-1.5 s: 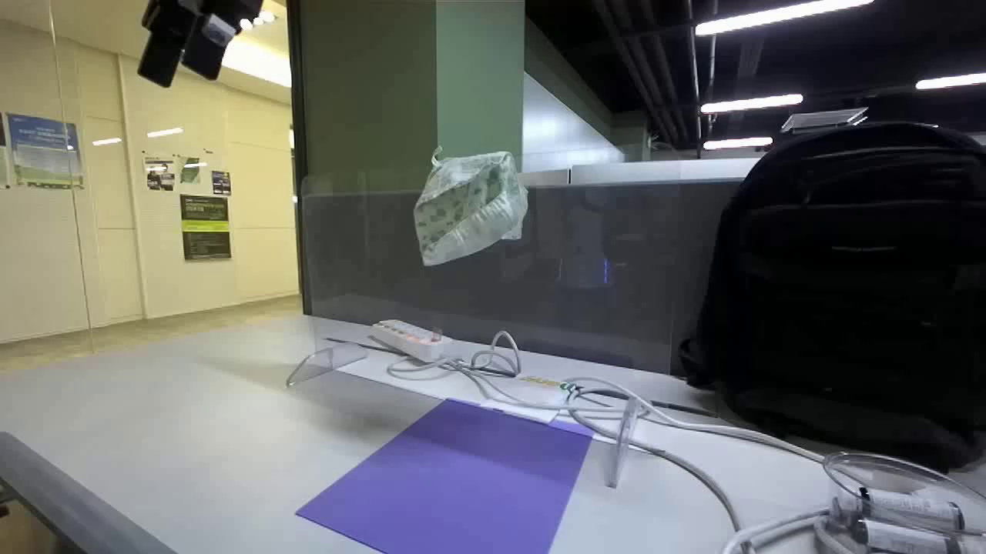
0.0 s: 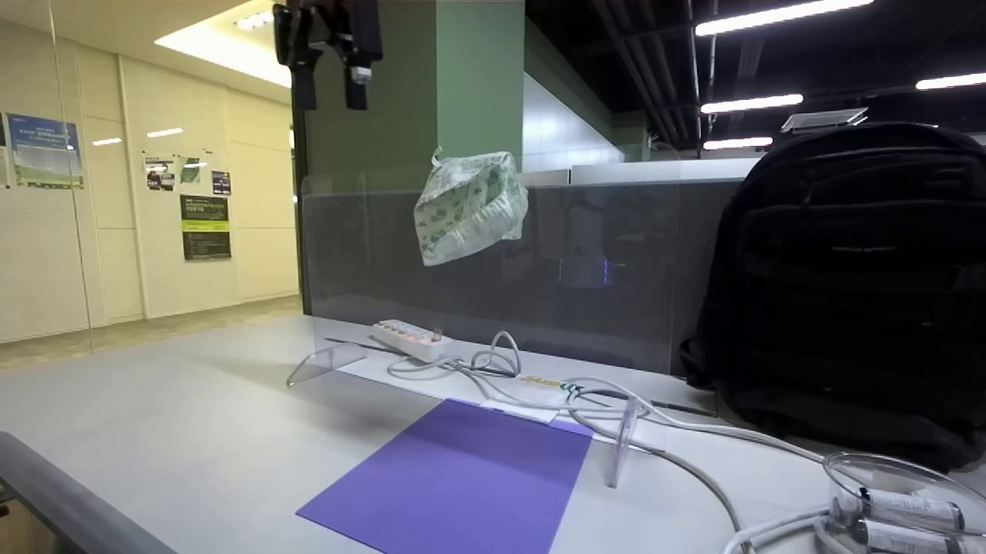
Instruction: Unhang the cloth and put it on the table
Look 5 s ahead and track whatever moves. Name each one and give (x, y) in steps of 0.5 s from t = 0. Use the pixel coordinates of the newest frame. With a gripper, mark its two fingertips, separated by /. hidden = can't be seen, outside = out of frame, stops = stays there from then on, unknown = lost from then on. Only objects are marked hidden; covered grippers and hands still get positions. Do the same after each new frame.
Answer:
green patterned white cloth: (468, 205) (468, 205) (468, 205) (465, 206) (459, 209) (458, 212) (458, 212) (450, 212) (403, 307) (363, 413) (365, 438)
black robot gripper: (307, 108)/(356, 108) (389, 137)/(438, 140) (471, 165)/(520, 172) (497, 185)/(547, 194) (485, 198)/(538, 209) (478, 204)/(521, 217) (479, 217)/(499, 223) (449, 239)/(457, 239) (394, 288)/(401, 286) (364, 320)/(382, 321) (369, 309)/(409, 315)

